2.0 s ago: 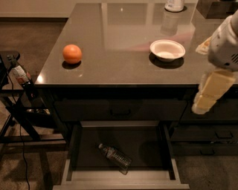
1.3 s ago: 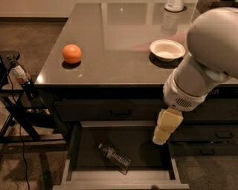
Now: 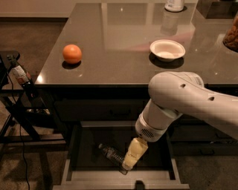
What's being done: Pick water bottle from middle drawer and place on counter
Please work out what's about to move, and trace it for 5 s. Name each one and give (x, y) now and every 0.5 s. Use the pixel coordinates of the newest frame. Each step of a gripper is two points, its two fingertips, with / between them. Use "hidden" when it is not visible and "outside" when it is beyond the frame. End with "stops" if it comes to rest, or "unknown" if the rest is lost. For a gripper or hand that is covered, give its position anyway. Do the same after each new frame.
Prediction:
robot gripper with yellow fingers: (126, 168)/(144, 118) (120, 174)/(140, 127) (114, 179)/(137, 136) (110, 180)/(135, 139) (104, 182)/(133, 145) (99, 183)/(131, 150) (100, 178)/(131, 147) (101, 175)/(130, 146) (99, 175)/(129, 146) (97, 172)/(127, 145) (96, 170)/(125, 144)

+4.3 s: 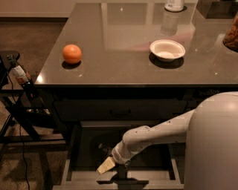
clear plastic water bottle: (116, 156) (116, 156) (116, 156) (115, 157) (113, 158) (113, 160) (114, 165) (114, 164) (118, 159) (121, 154) (122, 153)
robot gripper with yellow fingers: (98, 173)/(128, 145) (96, 170)/(126, 144) (96, 170)/(124, 145) (97, 170)/(122, 147) (100, 170)/(119, 152) (104, 166)/(117, 157) (105, 167)/(117, 159) (105, 166)/(117, 157) (108, 161)/(120, 152) (111, 156)/(123, 147) (112, 155)/(124, 146)

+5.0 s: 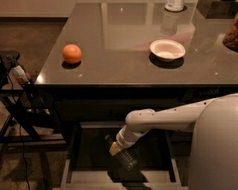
clear plastic water bottle: (122, 153) (126, 152) (135, 149) (137, 148) (141, 144) (144, 139) (147, 134) (149, 129) (155, 118) (158, 107) (157, 103)
robot gripper with yellow fingers: (112, 155)/(124, 146) (116, 153)/(129, 144) (124, 149)/(137, 139) (125, 148)/(138, 138) (128, 145)/(142, 134) (131, 140)/(145, 129) (132, 136)/(148, 124) (135, 131)/(150, 118) (139, 119)/(156, 106) (142, 108)/(159, 94) (141, 104)/(158, 90)

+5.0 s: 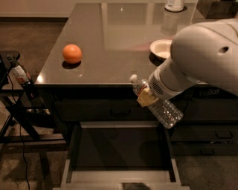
clear plastic water bottle: (157, 103) (152, 86) (149, 73) (143, 61) (137, 48) (132, 47) (127, 45) (125, 48) (124, 51) (122, 53) (122, 53)
robot gripper with yellow fingers: (141, 104)/(158, 90) (137, 88)/(153, 74) (134, 76)/(150, 62) (128, 65)/(143, 51) (123, 52)/(137, 39) (120, 51)/(132, 39) (116, 49)/(127, 39) (114, 52)/(126, 41) (113, 54)/(124, 44) (112, 56)/(123, 46) (112, 56)/(123, 46)

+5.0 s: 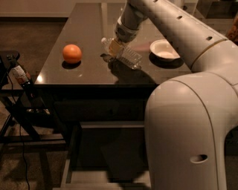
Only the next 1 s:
clear plastic water bottle: (122, 53) (122, 55) (119, 62)
robot gripper with yellow fingers: (112, 56)/(123, 46) (109, 58)/(125, 45) (102, 65)/(129, 43)

